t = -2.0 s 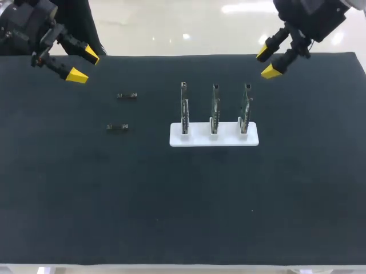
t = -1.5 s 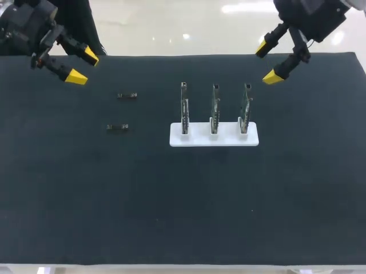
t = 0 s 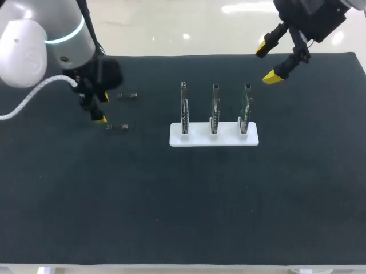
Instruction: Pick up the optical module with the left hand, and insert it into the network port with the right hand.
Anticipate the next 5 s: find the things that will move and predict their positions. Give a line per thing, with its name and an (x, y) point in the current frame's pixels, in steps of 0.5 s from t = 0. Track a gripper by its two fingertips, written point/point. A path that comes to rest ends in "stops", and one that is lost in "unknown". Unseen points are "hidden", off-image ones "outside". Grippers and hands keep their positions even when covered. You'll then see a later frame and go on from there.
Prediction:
small metal optical module: (117, 127) (117, 127) (117, 127) (117, 127) (118, 126) (117, 111) (112, 80) (104, 56) (93, 46) (82, 35) (75, 29)
robot's left gripper: (105, 99)/(102, 124) (109, 106)/(106, 130) (111, 111)/(109, 134) (112, 113)/(110, 137) (111, 119)/(110, 135) (114, 112)/(113, 122) (114, 82)/(111, 91) (100, 50)/(94, 59) (82, 33)/(75, 43) stops

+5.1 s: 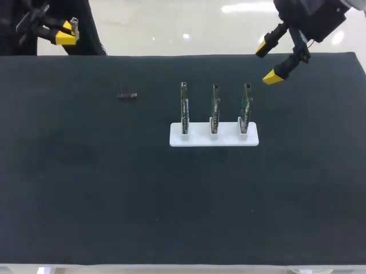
small metal optical module: (75, 29) (81, 27) (110, 42) (126, 58) (138, 64) (158, 64) (168, 66) (174, 68) (179, 70) stops
robot's left gripper: (81, 33)/(74, 43) (87, 32)/(80, 41) (117, 47)/(109, 56) (134, 63)/(125, 73) (142, 68)/(136, 79) (162, 68)/(159, 79) (172, 68)/(172, 80) (178, 72)/(177, 84) (181, 71)/(180, 83) stops
robot's right gripper: (266, 81)/(260, 56) (266, 81)/(260, 56) (266, 81)/(260, 56) (266, 81)/(260, 56) (266, 81)/(260, 56) (266, 81)/(260, 56) (266, 81)/(260, 56) (266, 81)/(260, 56) (266, 81)/(260, 56) (263, 79)/(257, 54) (225, 66)/(226, 43)

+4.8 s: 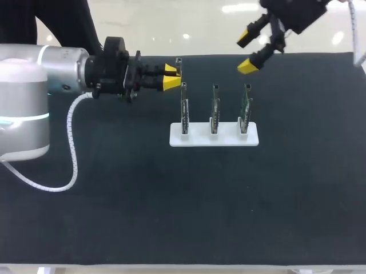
small metal optical module: (179, 70) (179, 70) (179, 70) (179, 70) (179, 70) (179, 70) (179, 70) (180, 70) (183, 70) (186, 69) (187, 70)
robot's left gripper: (181, 71)/(180, 83) (181, 71)/(180, 83) (181, 71)/(180, 83) (181, 71)/(180, 83) (181, 71)/(180, 83) (181, 71)/(180, 83) (181, 71)/(180, 83) (179, 61)/(177, 88) (153, 61)/(149, 90) (124, 62)/(115, 90) (124, 61)/(112, 88)
robot's right gripper: (242, 70)/(241, 46) (206, 61)/(211, 39) (182, 66)/(190, 44) (178, 74)/(185, 49) (179, 71)/(182, 55) (176, 70)/(178, 59) (177, 68)/(178, 64) (179, 68)/(180, 64) (181, 68)/(182, 64) (184, 67)/(185, 63) (184, 67)/(185, 63)

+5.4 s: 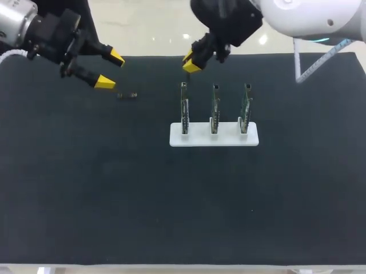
small metal optical module: (188, 71) (198, 71) (207, 72) (217, 73) (216, 73) (216, 74) (215, 76) (216, 77) stops
robot's right gripper: (188, 69)/(188, 65) (214, 68)/(213, 64) (220, 68)/(218, 64) (218, 69)/(217, 66) (217, 70)/(216, 66) (216, 70)/(215, 67) (214, 72)/(214, 69) (216, 73)/(216, 69) stops

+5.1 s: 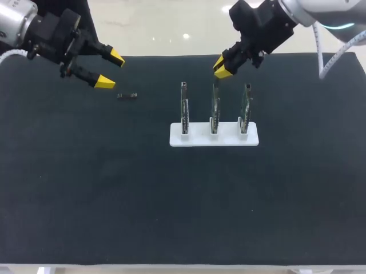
small metal optical module: (217, 79) (216, 90) stops
robot's right gripper: (218, 75)/(218, 71) (218, 77)/(217, 71) (218, 82)/(216, 67) (216, 77)/(216, 77) (215, 79)/(215, 79) (215, 82)/(215, 82) (215, 83)/(214, 82) (224, 73)/(224, 73) (270, 71)/(270, 71) (306, 69)/(305, 68) (309, 67)/(309, 66)

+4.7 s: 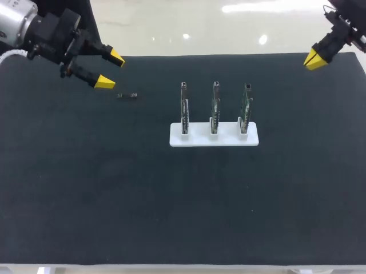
robot's left gripper: (124, 61)/(112, 88) (124, 61)/(112, 88) (124, 61)/(112, 88) (121, 65)/(109, 92) (112, 62)/(104, 87) (108, 50)/(102, 74) (108, 51)/(105, 73) (112, 64)/(109, 83) (114, 69)/(111, 89) (109, 70)/(105, 89) (111, 75)/(107, 94)
robot's right gripper: (307, 67)/(307, 67) (310, 67)/(309, 67) (314, 75)/(305, 61) (317, 80)/(303, 57) stops

